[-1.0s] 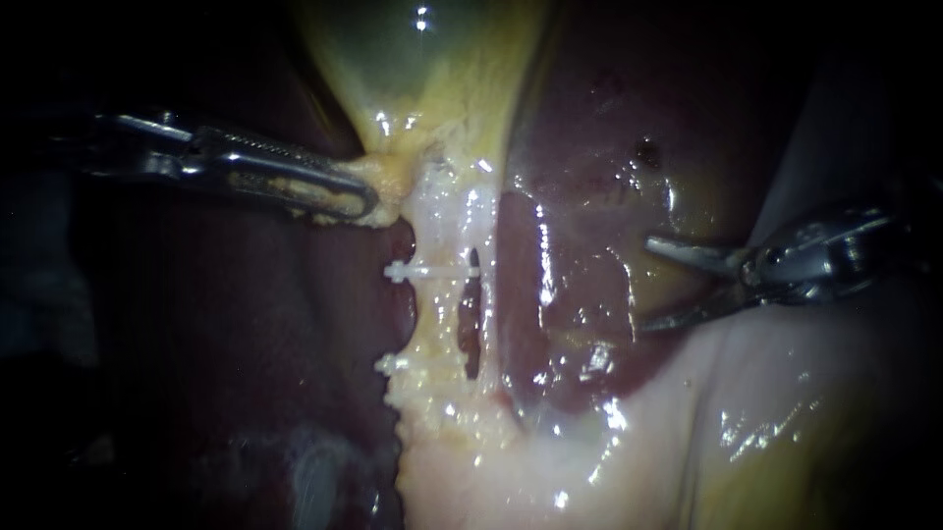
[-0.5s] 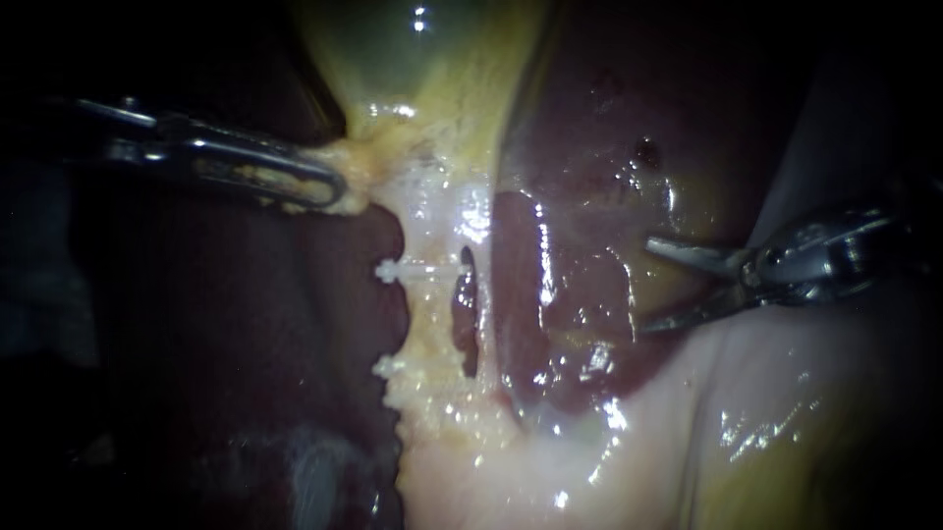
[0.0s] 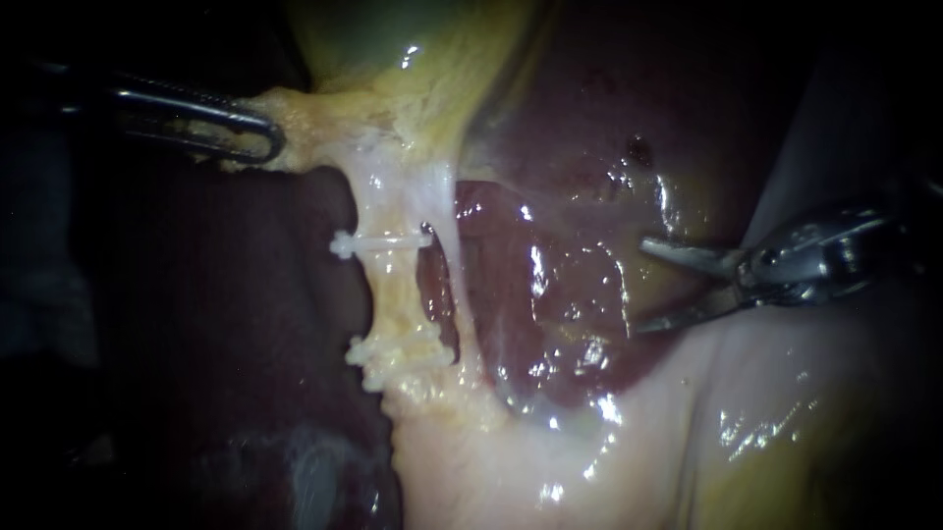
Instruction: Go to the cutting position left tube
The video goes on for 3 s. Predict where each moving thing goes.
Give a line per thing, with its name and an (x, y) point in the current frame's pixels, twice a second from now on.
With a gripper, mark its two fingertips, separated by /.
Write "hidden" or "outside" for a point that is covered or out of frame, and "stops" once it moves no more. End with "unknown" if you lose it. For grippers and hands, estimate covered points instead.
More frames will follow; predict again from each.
right gripper: (641, 241)/(634, 330) (535, 252)/(533, 346) (492, 257)/(489, 341) (450, 262)/(445, 336) (411, 275)/(396, 334) (373, 285)/(333, 322) (358, 286)/(314, 318)

